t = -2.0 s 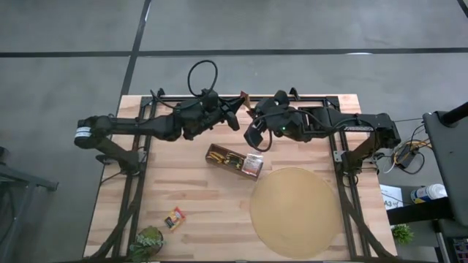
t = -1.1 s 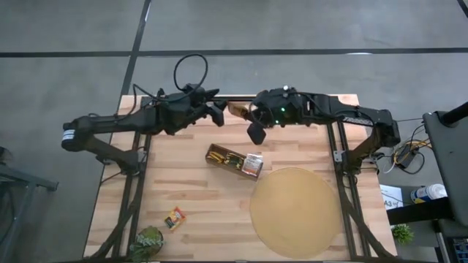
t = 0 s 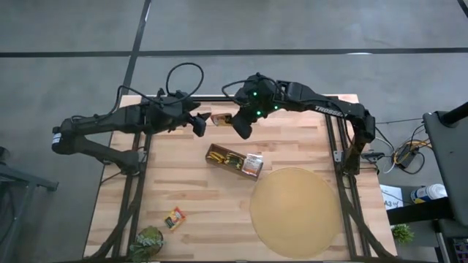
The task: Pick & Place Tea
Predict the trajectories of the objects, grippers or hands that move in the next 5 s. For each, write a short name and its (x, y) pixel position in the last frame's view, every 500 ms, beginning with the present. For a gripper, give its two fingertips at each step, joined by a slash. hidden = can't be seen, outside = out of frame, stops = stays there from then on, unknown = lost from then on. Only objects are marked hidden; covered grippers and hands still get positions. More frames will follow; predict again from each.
orange tea bag packet: (222, 120) (226, 114) (224, 106) (222, 108) (217, 106) (215, 104) (217, 104) (221, 104) (224, 104) (227, 107) (228, 114)
robot's left gripper: (200, 103)/(210, 111) (207, 107)/(214, 118) (214, 101)/(219, 113) (219, 103)/(223, 111) (216, 104)/(216, 105) (213, 104)/(214, 105) (214, 100)/(215, 101) (223, 103)/(223, 104) (223, 105)/(224, 107) (210, 105)/(213, 112) (203, 100)/(208, 108)
robot's right gripper: (230, 124)/(230, 124) (235, 115)/(235, 115) (233, 110)/(233, 110) (231, 110)/(231, 110) (231, 110)/(231, 110) (231, 108)/(231, 108) (230, 106)/(231, 99) (229, 106)/(230, 98) (231, 104)/(231, 104) (233, 106)/(233, 106) (233, 114)/(233, 114)

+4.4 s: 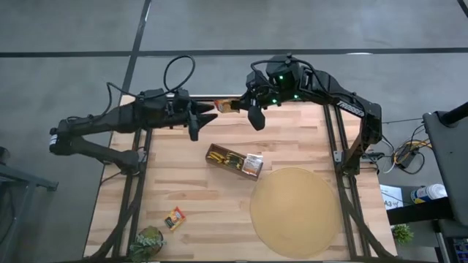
orange tea bag packet: (227, 106) (229, 111) (224, 127) (221, 138) (218, 143) (217, 149) (216, 145) (215, 140) (214, 135) stops
robot's left gripper: (214, 105)/(217, 112) (207, 103)/(211, 110) (196, 101)/(201, 109) (190, 103)/(194, 110) (189, 104)/(193, 111) (187, 104)/(192, 112) (187, 104)/(192, 112) (189, 110)/(193, 117) (204, 119)/(208, 127) (210, 125)/(213, 132) (213, 131)/(213, 131)
robot's right gripper: (232, 105)/(232, 105) (233, 110)/(233, 110) (229, 126)/(229, 126) (226, 140)/(226, 140) (221, 141)/(221, 141) (224, 144)/(224, 144) (225, 145)/(225, 145) (218, 139)/(218, 139) (217, 132)/(217, 132) stops

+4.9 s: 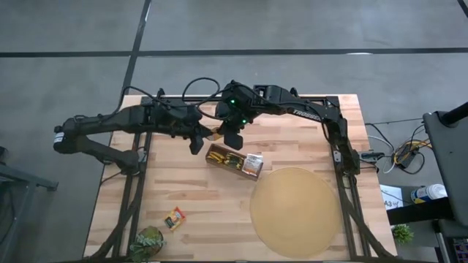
orange tea bag packet: (214, 134) (211, 124) (210, 103) (209, 102) (208, 102) (212, 99) (215, 97) (214, 95) (211, 95) (211, 101) (210, 103)
robot's left gripper: (212, 131)/(212, 131) (207, 123)/(207, 123) (203, 101)/(203, 101) (203, 100)/(203, 100) (203, 100)/(203, 100) (205, 97)/(205, 97) (209, 97)/(209, 97) (206, 92)/(206, 92) (204, 93)/(204, 93) (203, 98)/(203, 98) (203, 102)/(203, 102)
robot's right gripper: (218, 133)/(218, 133) (221, 126)/(221, 121) (224, 112)/(225, 101) (217, 108)/(217, 98) (219, 109)/(219, 99) (218, 107)/(217, 97) (217, 105)/(217, 99) (217, 104)/(217, 101) (218, 111)/(218, 108) (218, 114)/(218, 106) (218, 112)/(217, 101)

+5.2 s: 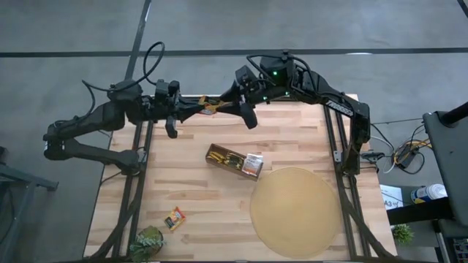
orange tea bag packet: (211, 104) (210, 108) (217, 120) (222, 129) (223, 139) (219, 147) (217, 149) stops
robot's left gripper: (203, 103)/(203, 103) (204, 105)/(204, 105) (202, 107)/(203, 114) (199, 106)/(201, 113) (199, 106)/(201, 113) (199, 106)/(201, 113) (199, 106)/(201, 113) (199, 106)/(201, 113) (193, 126)/(194, 132) (179, 160)/(180, 167) (175, 182)/(175, 190)
robot's right gripper: (218, 110)/(217, 102) (220, 107)/(220, 107) (224, 118)/(224, 118) (227, 128)/(227, 128) (227, 138)/(227, 138) (223, 147)/(223, 147) (224, 147)/(224, 147) (223, 148)/(225, 145) (223, 144)/(228, 138) (230, 141)/(234, 134) (234, 151)/(237, 144)

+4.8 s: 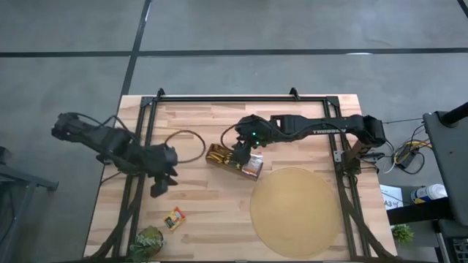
orange tea bag packet: (174, 218) (174, 218) (174, 218) hidden (173, 218) hidden hidden hidden (192, 175) (212, 149) (236, 118)
robot's left gripper: (178, 175)/(178, 183) (168, 193)/(166, 201) (177, 204)/(175, 213) (181, 207)/(179, 215) (176, 206)/(175, 214) (177, 205)/(176, 214) (177, 208)/(176, 216) (172, 212)/(172, 212) (188, 179)/(188, 179) (214, 127)/(214, 127) (229, 107)/(229, 107)
robot's right gripper: (232, 147)/(236, 139) (235, 154)/(239, 146) (236, 163)/(240, 156) (236, 164)/(240, 157) (236, 164)/(241, 157) (236, 164)/(241, 156) (236, 162)/(241, 155) (235, 161)/(240, 153) (241, 146)/(246, 138) (243, 134)/(249, 127) (242, 125)/(248, 117)

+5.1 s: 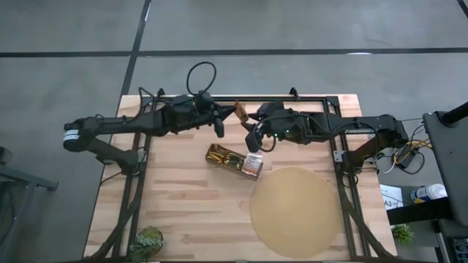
orange tea bag packet: (241, 112) (245, 111) (248, 111) (247, 120) (244, 123) (242, 128) (240, 130) (239, 130) (238, 125) (236, 119) (235, 115)
robot's left gripper: (233, 106)/(233, 106) (242, 103)/(242, 103) (238, 99)/(240, 102) (219, 95)/(225, 102) (214, 104)/(218, 112) (227, 116)/(229, 124) (231, 120)/(233, 128) (233, 124)/(233, 124) (230, 120)/(230, 120) (228, 108)/(228, 109) (228, 109)/(228, 109)
robot's right gripper: (242, 123)/(248, 116) (246, 118)/(247, 116) (247, 120)/(247, 120) (247, 128)/(247, 128) (246, 129)/(246, 129) (244, 134)/(244, 134) (242, 136)/(242, 136) (241, 137)/(241, 137) (241, 130)/(242, 127) (244, 126)/(246, 119) (243, 120)/(243, 118)

